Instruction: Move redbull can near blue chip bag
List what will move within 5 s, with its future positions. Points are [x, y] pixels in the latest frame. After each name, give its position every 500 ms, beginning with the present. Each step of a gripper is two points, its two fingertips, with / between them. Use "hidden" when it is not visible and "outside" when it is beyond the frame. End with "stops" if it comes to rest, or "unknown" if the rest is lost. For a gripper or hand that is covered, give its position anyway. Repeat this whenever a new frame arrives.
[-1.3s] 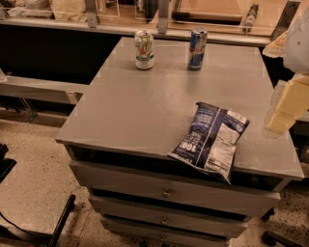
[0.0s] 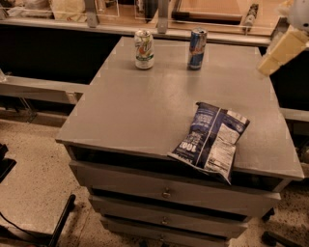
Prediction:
blue and silver Red Bull can: [197, 49] [197, 49] [197, 49] [197, 49] [197, 49] [199, 48] [203, 45] [209, 40] [213, 37] [193, 57] [183, 72]
white robot gripper with yellow fingers: [260, 74]/[267, 52] [238, 49]/[246, 35] [215, 39]/[225, 28] [195, 39]/[206, 30] [186, 42]/[201, 32] [190, 42]/[204, 33] [195, 40]/[209, 31] [201, 36]/[214, 27] [205, 35]/[219, 23] [184, 56]/[198, 42] [175, 72]/[188, 56]

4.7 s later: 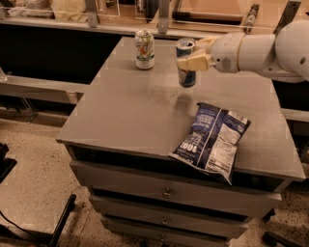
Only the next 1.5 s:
blue and silver Red Bull can: [186, 63] [181, 77] [190, 84] [197, 88]
white robot gripper with yellow fingers: [177, 63]/[191, 48] [173, 77]/[186, 60] [183, 84]/[196, 68] [192, 98]/[203, 64]

